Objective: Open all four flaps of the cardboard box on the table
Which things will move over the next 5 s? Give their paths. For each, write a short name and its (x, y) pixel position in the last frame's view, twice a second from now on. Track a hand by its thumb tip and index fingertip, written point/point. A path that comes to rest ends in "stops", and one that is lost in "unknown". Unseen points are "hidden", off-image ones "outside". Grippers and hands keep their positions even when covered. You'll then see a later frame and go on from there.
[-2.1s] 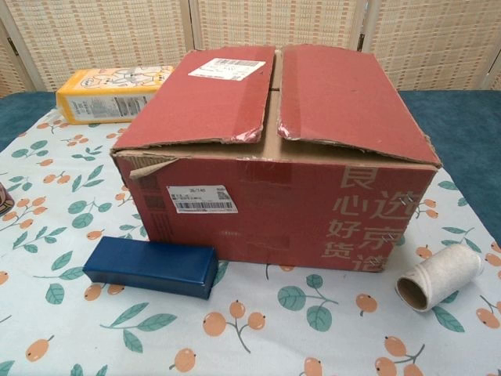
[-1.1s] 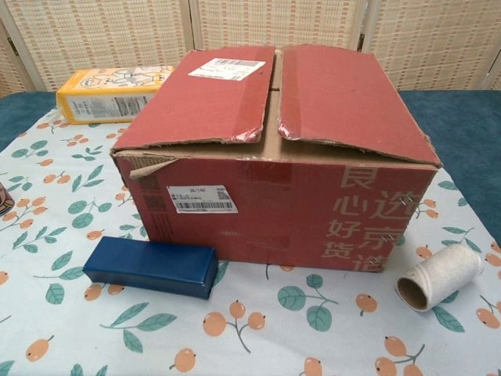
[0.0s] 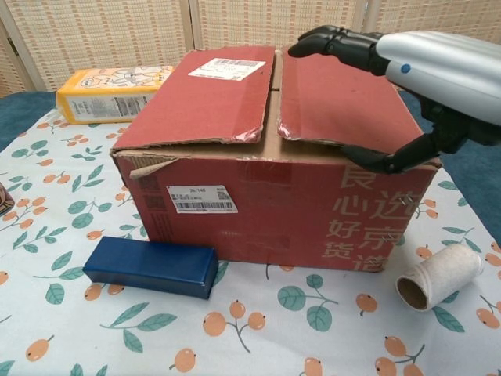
left robot hand: outside outside outside outside outside outside outside (29, 136)/(89, 90) (124, 121)/(175, 49) (174, 131)/(231, 51) (212, 149)/(272, 70)
right robot hand: (341, 150)/(289, 52) (311, 163)/(254, 69) (283, 145)/(235, 60) (266, 132)/(222, 42) (311, 76)/(274, 0) outside outside outside outside outside outside

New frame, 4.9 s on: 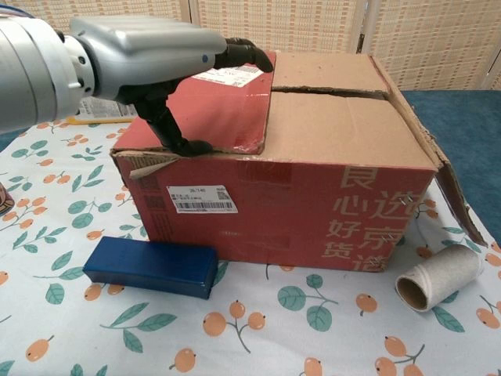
red cardboard box: (278, 156) (278, 156) (278, 156) (277, 154) (272, 149) (269, 147) (263, 148) (270, 155) stops
left robot hand: (211, 148)/(272, 70) (217, 150)/(276, 70) (217, 146)/(276, 65) (206, 121)/(263, 29) (175, 73)/(215, 0) (129, 38)/(153, 0) (52, 33)/(63, 0) (18, 34)/(20, 0) outside outside outside
right robot hand: outside outside outside outside outside outside outside outside (473, 86)/(438, 14) (388, 91)/(358, 29) (327, 92)/(308, 45)

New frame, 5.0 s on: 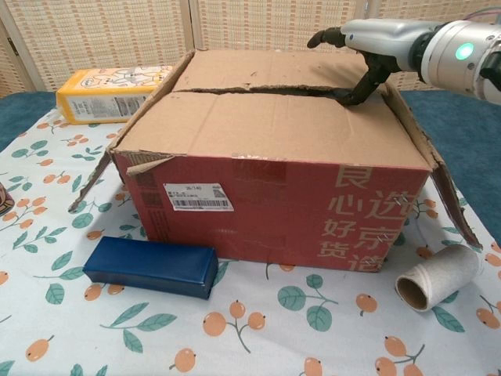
red cardboard box: (272, 157) (272, 155) (272, 143) (272, 153) (272, 157) (272, 157) (272, 157) (272, 157) (271, 157) (268, 157) (265, 146)
right robot hand: (327, 92)/(308, 45) (316, 56)/(298, 0) outside outside (344, 0)/(327, 0) (344, 6)/(326, 1) (344, 35)/(321, 26) (339, 54)/(314, 43) (341, 55)/(312, 45) (340, 27)/(304, 16) outside

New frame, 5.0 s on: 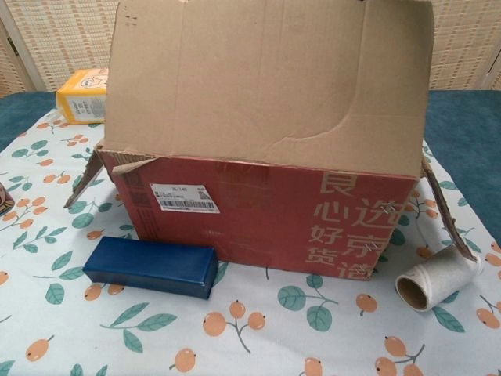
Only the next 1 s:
red cardboard box: (265, 146) (265, 144) (264, 173)

